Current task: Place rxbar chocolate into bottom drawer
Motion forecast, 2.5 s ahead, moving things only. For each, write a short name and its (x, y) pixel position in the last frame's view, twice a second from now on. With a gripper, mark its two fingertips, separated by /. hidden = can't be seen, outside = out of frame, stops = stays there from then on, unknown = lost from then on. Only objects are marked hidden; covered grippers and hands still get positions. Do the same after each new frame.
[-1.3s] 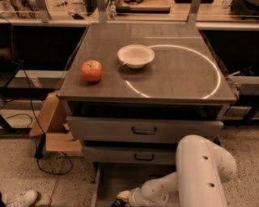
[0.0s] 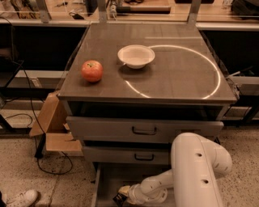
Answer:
black rxbar chocolate bar: (120, 199) (120, 201) (120, 203) (120, 205) stops
robot gripper: (119, 192)/(125, 201) (119, 194)/(125, 203) (119, 197)/(124, 205) (119, 198)/(124, 205) (119, 198)/(124, 205) (118, 197)/(127, 205)

